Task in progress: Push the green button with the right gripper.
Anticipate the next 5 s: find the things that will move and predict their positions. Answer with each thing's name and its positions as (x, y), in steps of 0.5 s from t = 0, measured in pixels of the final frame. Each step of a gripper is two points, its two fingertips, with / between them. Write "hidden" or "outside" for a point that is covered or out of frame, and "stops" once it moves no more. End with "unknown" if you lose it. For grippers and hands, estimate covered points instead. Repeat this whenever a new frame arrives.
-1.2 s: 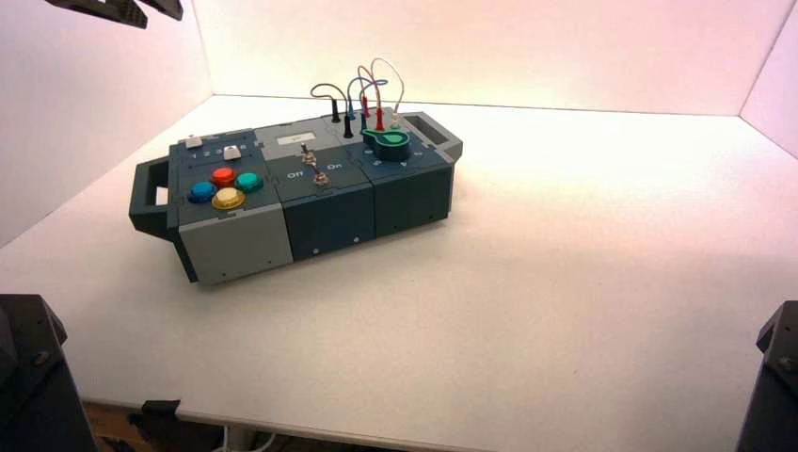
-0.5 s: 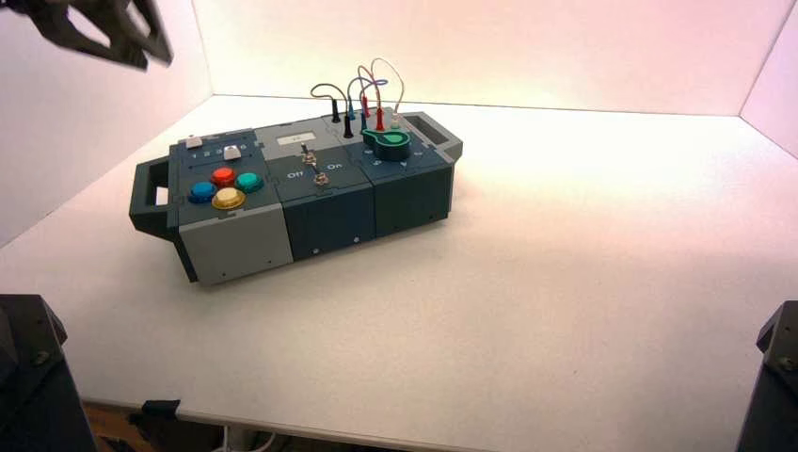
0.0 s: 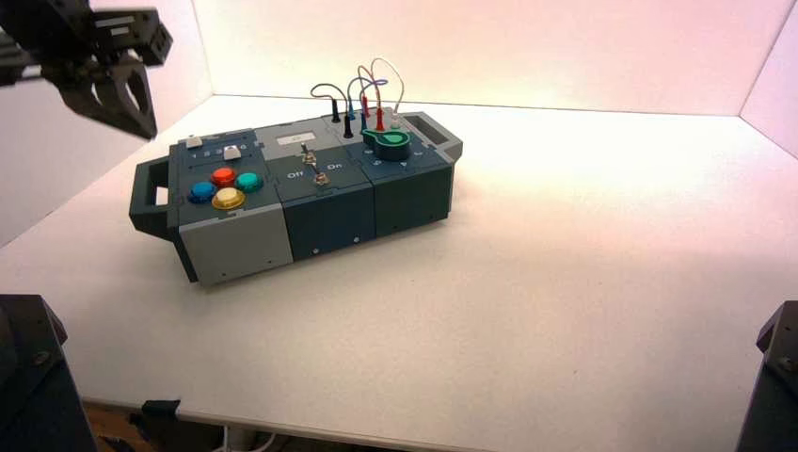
control box with buttons, switches and wires: (298, 191) (298, 191) (298, 191) (327, 190) (362, 188) (403, 186) (438, 188) (452, 191) stops
robot's left gripper: (135, 134)/(136, 134) (142, 168)/(142, 168) (146, 186)/(146, 186) (167, 174)/(168, 174) (233, 164)/(233, 164) (279, 155)/(280, 155) (314, 151)/(315, 151) (325, 145)/(326, 145) (341, 101)/(342, 101) (327, 12)/(328, 12) outside
robot's right gripper: outside outside outside outside outside outside outside outside outside outside (491, 1)/(491, 2)

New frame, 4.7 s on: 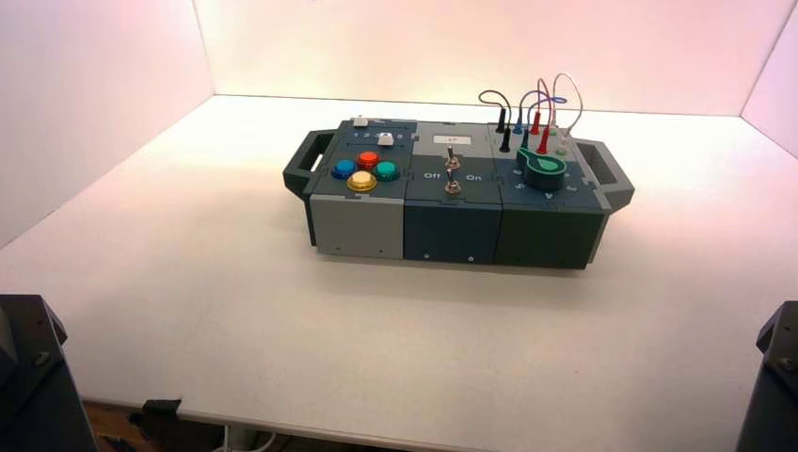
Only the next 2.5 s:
robot's right gripper: outside (464, 33)/(464, 33) (420, 103)/(420, 103) (394, 139)/(394, 139) (388, 160)/(388, 160) (386, 165)/(386, 165)

